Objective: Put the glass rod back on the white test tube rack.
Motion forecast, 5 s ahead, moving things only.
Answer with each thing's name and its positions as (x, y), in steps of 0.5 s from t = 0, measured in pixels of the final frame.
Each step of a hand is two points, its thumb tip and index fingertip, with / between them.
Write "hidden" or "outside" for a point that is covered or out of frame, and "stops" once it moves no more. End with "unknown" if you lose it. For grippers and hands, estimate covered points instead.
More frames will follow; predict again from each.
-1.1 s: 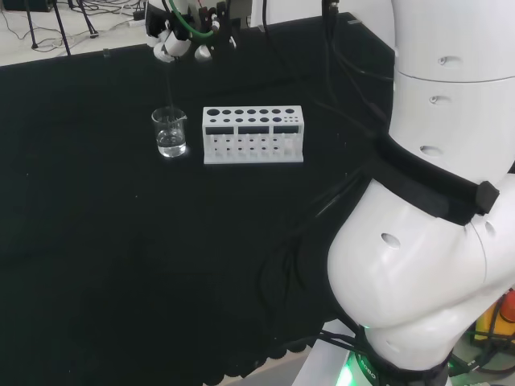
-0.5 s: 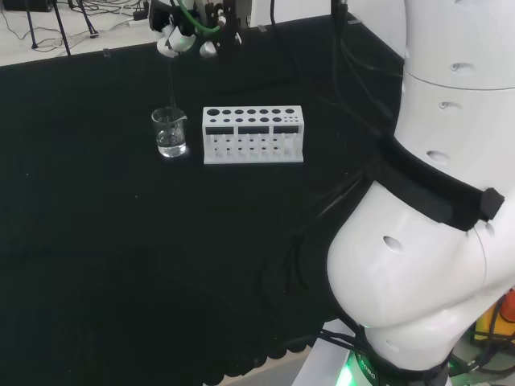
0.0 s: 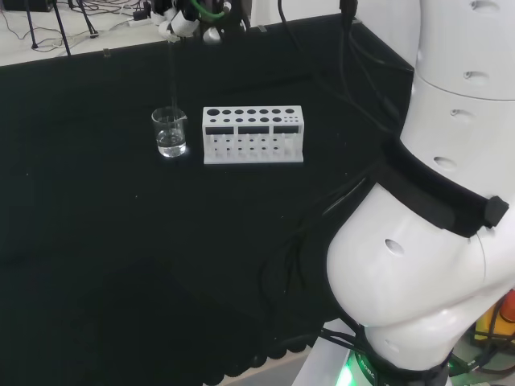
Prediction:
glass rod: (172, 76) (182, 60) (207, 53) (237, 48) (245, 49) (237, 55) (234, 57) (233, 57) (223, 63) (221, 66) (220, 68)
five-fingered robot hand: (171, 38)/(164, 27) (179, 19)/(174, 9) (205, 13)/(200, 3) (234, 8)/(231, 0) (245, 9)/(242, 0) (235, 14)/(230, 4) (229, 17)/(225, 7) (227, 18)/(222, 8) (219, 22)/(214, 11) (218, 26)/(212, 15) (219, 29)/(212, 18)

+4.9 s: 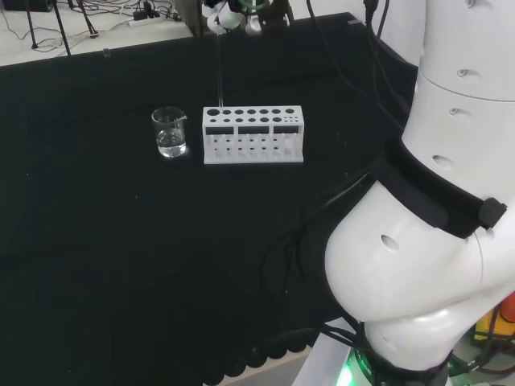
glass rod: (220, 68) (221, 67) (223, 66) (226, 68) (228, 71) (228, 75) (228, 87) (230, 99) (229, 102) stops
five-fingered robot hand: (218, 30)/(212, 18) (220, 28)/(214, 17) (223, 28)/(217, 17) (225, 30)/(220, 19) (228, 32)/(223, 22) (229, 36)/(223, 25) (229, 48)/(222, 38) (232, 61)/(225, 50) (232, 64)/(225, 53) (230, 67)/(224, 55) (233, 70)/(219, 43)

